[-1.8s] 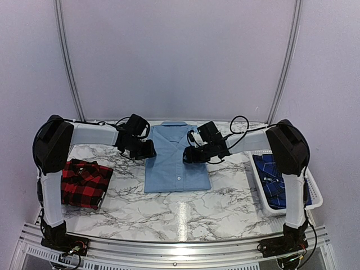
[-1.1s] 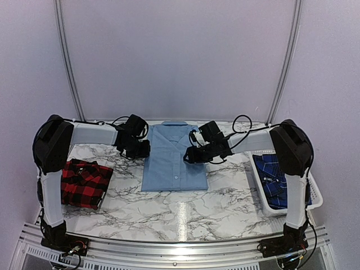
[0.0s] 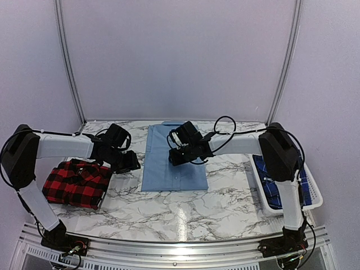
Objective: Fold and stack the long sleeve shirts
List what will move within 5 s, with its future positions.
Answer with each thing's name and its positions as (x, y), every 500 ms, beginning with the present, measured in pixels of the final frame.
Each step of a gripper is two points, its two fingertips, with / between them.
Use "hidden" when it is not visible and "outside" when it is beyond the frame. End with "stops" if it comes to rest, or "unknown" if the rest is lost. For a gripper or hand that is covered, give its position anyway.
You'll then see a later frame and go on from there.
robot's left gripper: (130, 170)/(140, 167) (130, 183)/(140, 181) (134, 186)/(143, 183) (135, 187)/(143, 185) (137, 192)/(144, 191) (137, 192)/(143, 190) (139, 191)/(145, 189) (143, 191)/(146, 189) (145, 190)/(145, 190) (145, 191)/(145, 191) (140, 187)/(140, 187)
robot's right gripper: (170, 159)/(178, 157) (173, 161)/(183, 158) (195, 177)/(204, 175) (204, 186)/(213, 184) (207, 193)/(214, 191) (207, 190)/(213, 190) (206, 189)/(210, 190) (204, 189)/(208, 189) (205, 188)/(205, 188) (206, 191)/(206, 191) (208, 185)/(208, 185)

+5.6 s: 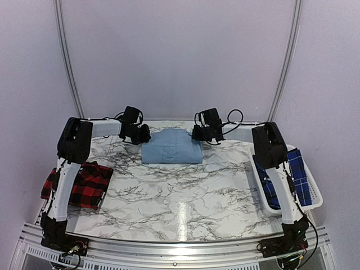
light blue button-up shirt: (172, 147) (178, 165) (179, 171) (179, 177) (177, 178) stops
robot's left gripper: (151, 138)/(151, 138) (153, 156)/(153, 156) (145, 161)/(145, 161) (150, 154)/(150, 154) (134, 154)/(143, 151) (147, 159)/(150, 158) (141, 160)/(143, 159) (143, 157)/(145, 156) (135, 157)/(143, 155) (133, 182)/(141, 179) (135, 183)/(143, 180)
robot's right gripper: (193, 135)/(193, 135) (197, 152)/(197, 152) (204, 163)/(204, 163) (208, 156)/(208, 156) (198, 152)/(207, 151) (185, 159)/(190, 158) (186, 154)/(195, 152) (195, 177)/(203, 175) (197, 182)/(206, 181) (210, 191)/(214, 190) (207, 197)/(213, 195)

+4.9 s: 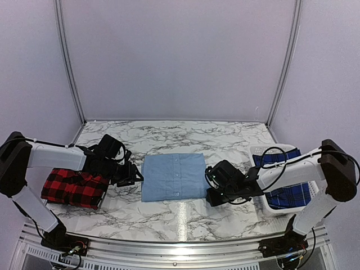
light blue button-up shirt: (175, 177) (175, 177) (176, 176) (165, 175) (161, 174) (159, 174) (155, 172) (149, 167) (137, 162) (129, 160) (143, 159)
robot's left gripper: (134, 183)/(143, 179) (137, 184)/(145, 181) (143, 179)/(146, 178) (129, 172)/(129, 172) (130, 169)/(130, 169) (129, 170)/(129, 170) (127, 161)/(127, 161) (119, 155)/(119, 155) (111, 150)/(111, 150) (100, 145)/(100, 145) (127, 125)/(127, 125)
robot's right gripper: (207, 199)/(211, 197) (211, 187)/(218, 186) (211, 185)/(217, 184) (209, 186)/(216, 185) (194, 174)/(201, 174) (189, 176)/(194, 175) (189, 177)/(192, 177) (188, 177)/(191, 176) (191, 163)/(195, 162) (189, 164)/(193, 163) (191, 155)/(195, 154)

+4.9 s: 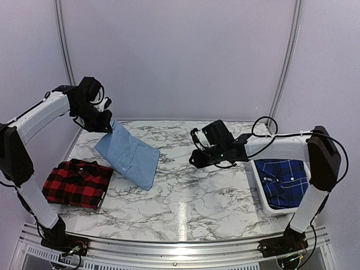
light blue button-up shirt: (129, 155) (184, 168) (208, 177) (208, 177) (208, 177) (206, 177) (193, 173) (184, 172) (188, 174) stops
robot's left gripper: (111, 132)/(111, 132) (202, 146)/(205, 145) (198, 151)/(216, 149) (167, 163)/(184, 164) (179, 173)/(192, 175) (190, 176)/(193, 177) (176, 168)/(177, 168) (151, 149)/(170, 151) (145, 169)/(160, 169) (147, 171)/(159, 171) (136, 167)/(149, 165)
robot's right gripper: (190, 161)/(194, 160) (215, 126)/(222, 126) (225, 151)/(234, 149) (221, 182)/(234, 179) (220, 184)/(234, 182) (219, 186)/(231, 185) (206, 172)/(206, 172) (205, 169)/(211, 168) (209, 169)/(220, 167) (208, 175)/(218, 175) (196, 168)/(210, 165)

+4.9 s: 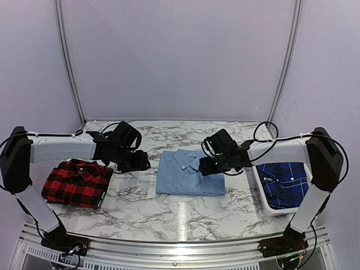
light blue button-up shirt: (190, 174) (190, 174) (198, 181) (201, 187) (201, 190) (201, 190) (205, 190) (211, 191) (212, 192) (212, 192) (209, 195)
red and black plaid shirt: (78, 183) (78, 183) (78, 183) (79, 183) (91, 175) (124, 158) (154, 149) (159, 149) stops
robot's left gripper: (137, 168)/(150, 166) (96, 158)/(110, 152) (68, 166)/(81, 156) (66, 190)/(80, 178) (80, 184)/(92, 171) (118, 165)/(131, 153) (150, 156)/(161, 144) (157, 157)/(170, 146) (166, 164)/(182, 161) (171, 194)/(181, 195) (174, 203)/(174, 203)
robot's right gripper: (199, 169)/(213, 166) (169, 172)/(183, 167) (180, 186)/(195, 180) (184, 197)/(199, 190) (179, 182)/(195, 176) (192, 175)/(208, 170) (198, 175)/(214, 171) (201, 175)/(217, 171) (218, 183)/(234, 180) (220, 184)/(236, 182) (220, 187)/(236, 184)

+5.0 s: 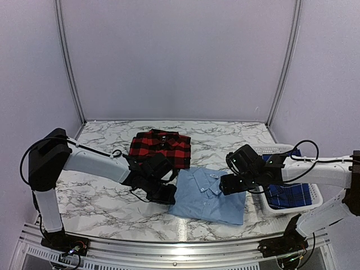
light blue button-up shirt: (209, 196) (196, 213) (196, 213) (196, 213) (195, 213) (182, 183) (163, 150) (156, 143) (155, 145) (154, 147) (153, 150)
robot's left gripper: (174, 203)/(174, 203) (158, 224)/(161, 225) (153, 205)/(164, 206) (166, 207)/(170, 207) (169, 206)/(169, 206) (161, 173)/(161, 173) (144, 132)/(145, 132) (141, 130)/(141, 130) (130, 133)/(142, 132) (122, 134)/(131, 133) (113, 146)/(119, 144)
robot's right gripper: (220, 187)/(236, 184) (218, 200)/(234, 196) (225, 213)/(239, 211) (223, 210)/(226, 210) (223, 208)/(223, 208) (209, 178)/(209, 178) (181, 138)/(181, 138) (178, 142)/(178, 142) (184, 144)/(192, 145) (169, 140)/(176, 140) (167, 164)/(173, 164)

